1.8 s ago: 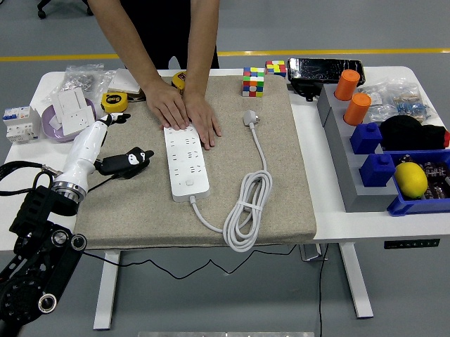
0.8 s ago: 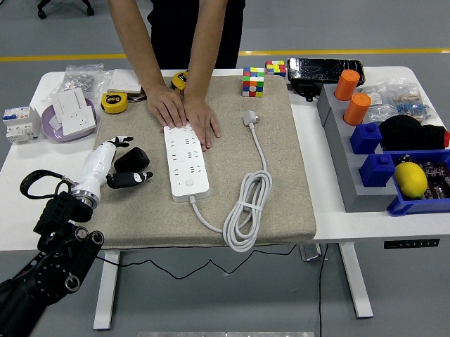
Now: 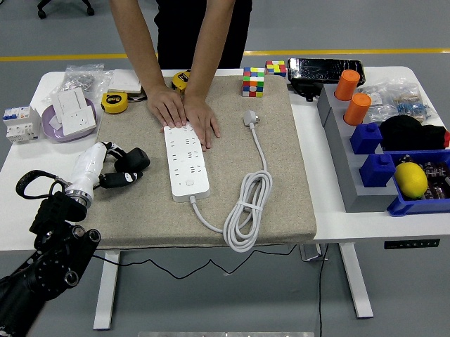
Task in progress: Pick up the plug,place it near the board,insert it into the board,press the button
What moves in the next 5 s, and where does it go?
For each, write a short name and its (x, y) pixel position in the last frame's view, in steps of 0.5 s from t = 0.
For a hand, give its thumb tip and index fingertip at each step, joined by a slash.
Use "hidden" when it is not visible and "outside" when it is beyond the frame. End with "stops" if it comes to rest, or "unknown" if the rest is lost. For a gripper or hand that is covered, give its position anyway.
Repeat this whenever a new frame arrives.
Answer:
black power adapter plug: (132, 162) (133, 157) (156, 147) (166, 147) (164, 151) (162, 152) stops
white and black robot hand: (141, 174)/(127, 156) (141, 167)/(127, 151) (162, 159)/(150, 140) (171, 159)/(161, 139) (168, 163)/(160, 142) (166, 165)/(157, 143) (166, 166)/(157, 145) (166, 167)/(158, 145) (164, 167)/(162, 142) (165, 168)/(165, 133) (162, 142)/(150, 114)

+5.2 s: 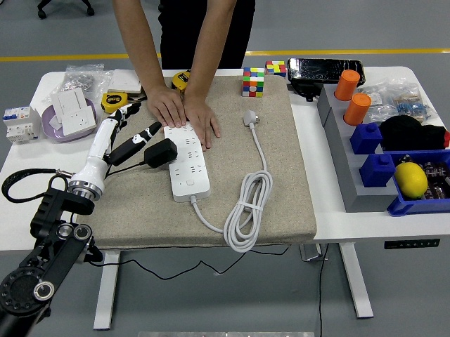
white and black robot hand: (160, 124)/(140, 105) (169, 149)/(160, 141) (178, 151)/(167, 141) (186, 153)/(172, 142) (195, 156)/(181, 144) (205, 163)/(188, 145) (212, 167)/(194, 146) (200, 163)/(180, 142) (197, 165)/(173, 143) (201, 168)/(176, 145) (201, 169)/(176, 146)

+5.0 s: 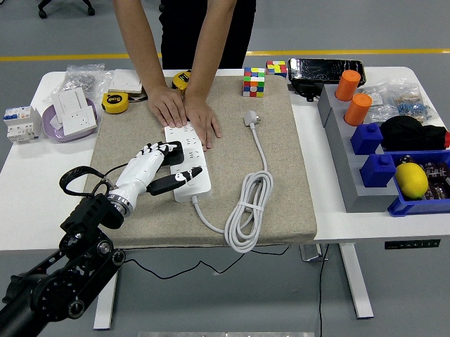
white and black robot hand: (201, 169)/(176, 146) (210, 156)/(190, 130) (206, 171)/(187, 133) (192, 190)/(190, 170) (186, 193)/(191, 180) (185, 193)/(190, 181) (182, 195)/(189, 182) (184, 155)/(188, 140) (190, 134)/(183, 109) (203, 146)/(183, 106) (205, 171)/(198, 139)

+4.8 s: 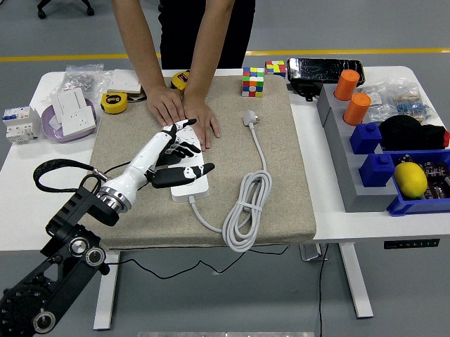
white and black robot hand: (214, 166)/(195, 121) (193, 179)/(202, 166) (186, 190)/(195, 178) (181, 193)/(190, 183) (179, 192)/(188, 183) (179, 179)/(188, 168) (170, 158)/(175, 144) (126, 110)/(120, 99) (79, 97)/(90, 86) (71, 92)/(84, 83) (72, 92)/(84, 84)
human hand on the left: (179, 107)/(184, 124) (179, 107)/(184, 124) (179, 107)/(184, 124) (179, 107)/(184, 124) (179, 107)/(184, 124) (179, 107)/(184, 124) (179, 107)/(184, 124) (175, 112)/(178, 129) (171, 135)/(176, 156) (171, 140)/(178, 161) (171, 140)/(178, 161)
human hand on the right: (162, 130)/(203, 150) (162, 130)/(204, 150) (162, 130)/(204, 150) (162, 130)/(204, 150) (162, 130)/(204, 150) (162, 130)/(204, 150) (162, 130)/(204, 150) (163, 126)/(209, 148) (164, 131)/(198, 157) (165, 133)/(194, 160) (165, 133)/(194, 160)

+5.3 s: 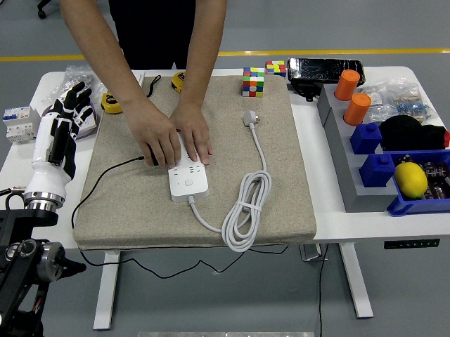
white and black robot hand: (72, 92)/(84, 84) (92, 95)/(89, 87) (129, 126)/(111, 105) (158, 155)/(137, 114) (173, 171)/(158, 125) (174, 171)/(162, 131) (170, 165)/(158, 131) (169, 167)/(157, 135) (168, 167)/(157, 140) (167, 168)/(157, 144) (165, 167)/(156, 145)
human hand on the left: (172, 140)/(179, 161) (172, 140)/(179, 162) (178, 119)/(184, 139) (179, 108)/(183, 124) stops
human hand on the right: (165, 133)/(195, 160) (165, 133)/(195, 160) (162, 130)/(204, 150) stops

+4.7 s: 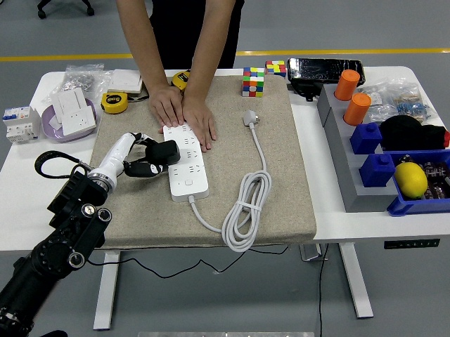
black power adapter plug: (162, 153) (162, 153) (162, 149) (158, 144) (144, 148) (134, 157) (132, 160) stops
white and black robot hand: (167, 168)/(157, 145) (165, 166)/(156, 145) (165, 162)/(156, 141) (161, 157)/(151, 136) (149, 161)/(137, 139) (140, 170)/(127, 149) (140, 170)/(127, 146) (136, 146)/(112, 121) (78, 111)/(77, 98) (19, 95)/(49, 94) (20, 98)/(49, 103)
human hand on the left: (178, 107)/(182, 124) (178, 107)/(182, 124) (178, 107)/(182, 124) (178, 107)/(182, 124) (178, 107)/(182, 123) (178, 106)/(182, 122) (164, 48)/(168, 60) outside outside outside outside
human hand on the right: (160, 131)/(204, 151) (160, 131)/(204, 151) (160, 131)/(204, 151) (160, 131)/(204, 151) (160, 132)/(204, 151) (160, 132)/(204, 151) (160, 122)/(209, 145) (243, 54)/(267, 67) outside outside outside

